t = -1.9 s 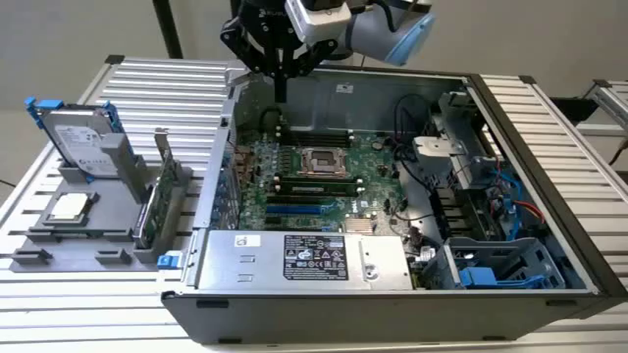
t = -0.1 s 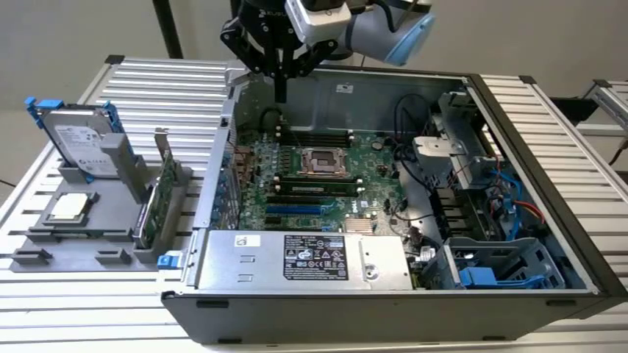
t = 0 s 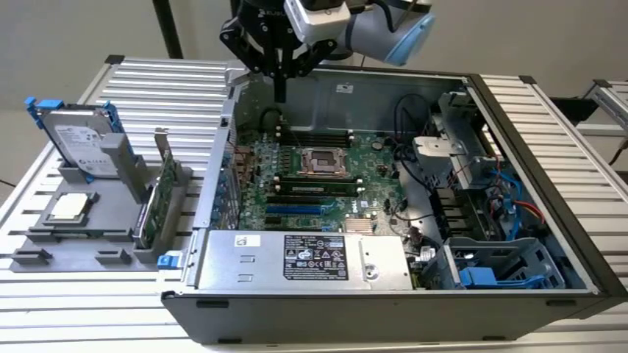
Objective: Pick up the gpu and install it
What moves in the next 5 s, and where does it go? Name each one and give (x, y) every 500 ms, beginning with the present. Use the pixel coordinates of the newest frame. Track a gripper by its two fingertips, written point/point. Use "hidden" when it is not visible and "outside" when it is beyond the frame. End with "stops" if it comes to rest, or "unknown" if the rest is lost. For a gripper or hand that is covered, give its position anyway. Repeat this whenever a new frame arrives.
gripper: (282, 100)/(282, 100) (277, 100)/(277, 100) (268, 100)/(268, 100) (261, 100)/(261, 100) (255, 100)/(255, 100) (250, 100)/(250, 100) (244, 99)/(244, 99) (238, 99)/(238, 99) (232, 99)/(232, 99) (225, 99)/(225, 99) (218, 99)/(218, 99)

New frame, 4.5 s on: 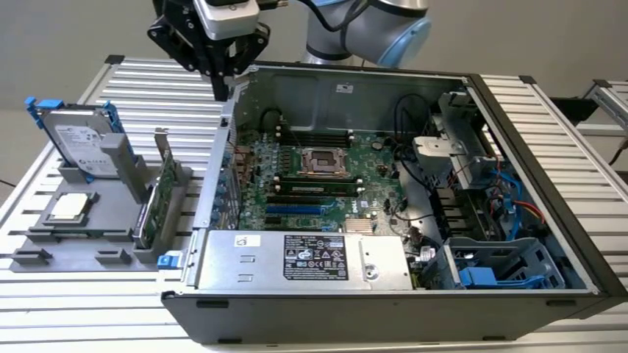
gripper: (225, 99)/(225, 99) (218, 99)/(218, 99) (211, 99)/(211, 99) (205, 98)/(205, 98) (199, 98)/(199, 98) (193, 98)/(193, 98) (187, 98)/(187, 98) (180, 98)/(180, 98) (177, 100)/(177, 100) (173, 102)/(173, 102) (166, 105)/(166, 105)

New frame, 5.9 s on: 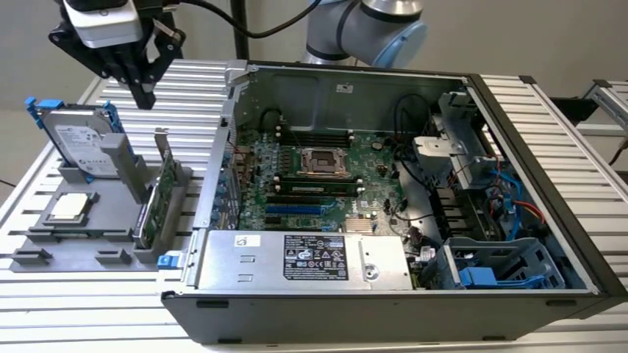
gripper: (150, 107)/(150, 107) (141, 108)/(141, 108) (132, 108)/(132, 108) (126, 108)/(126, 108) (125, 108)/(125, 108) (125, 108)/(125, 108) (125, 108)/(125, 108) (125, 108)/(125, 108) (157, 102)/(84, 97) stops

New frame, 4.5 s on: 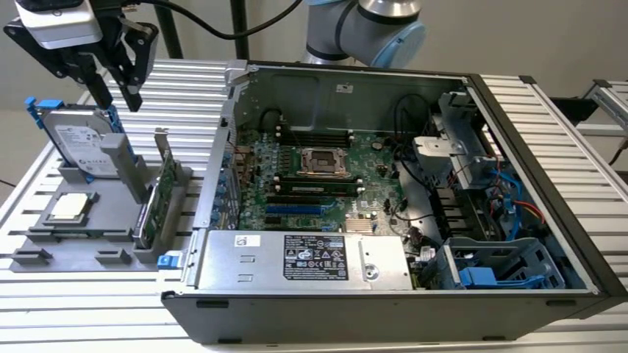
gripper: (157, 102)/(84, 97) (157, 102)/(83, 98) (157, 104)/(83, 100) (157, 106)/(83, 102) (157, 107)/(82, 103) (157, 108)/(82, 103) (156, 109)/(81, 104) (156, 111)/(80, 106) (154, 114)/(78, 109) stops

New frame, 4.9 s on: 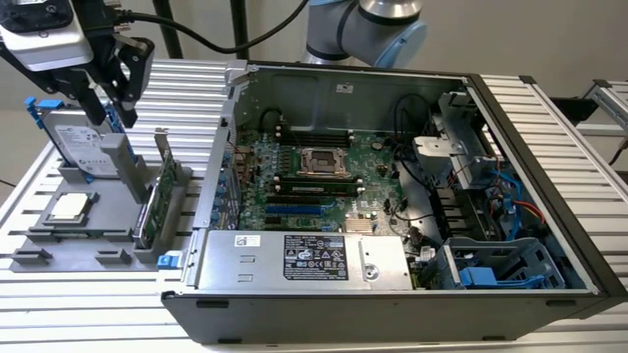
gripper: (153, 118)/(76, 113) (152, 119)/(75, 114) (152, 120)/(74, 115) (152, 122)/(74, 117) (151, 124)/(72, 119) (150, 127)/(72, 122) (151, 132)/(73, 126) (152, 135)/(74, 129) (152, 137)/(75, 131) stops

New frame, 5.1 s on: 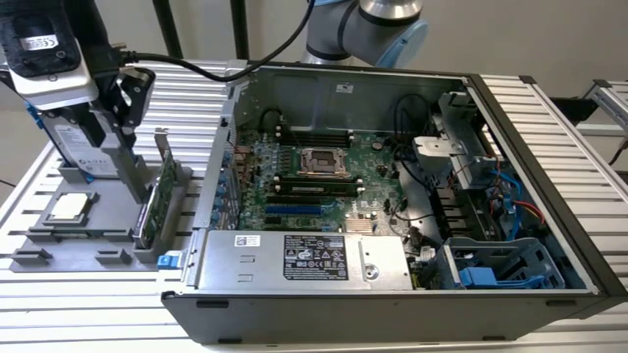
gripper: (152, 141)/(76, 135) (152, 143)/(76, 136) (152, 144)/(77, 138) (153, 146)/(77, 139) (153, 147)/(78, 141) (153, 149)/(78, 142) (153, 149)/(78, 142) (153, 150)/(79, 143) (154, 152)/(80, 146) (155, 155)/(82, 148) (156, 157)/(83, 151)

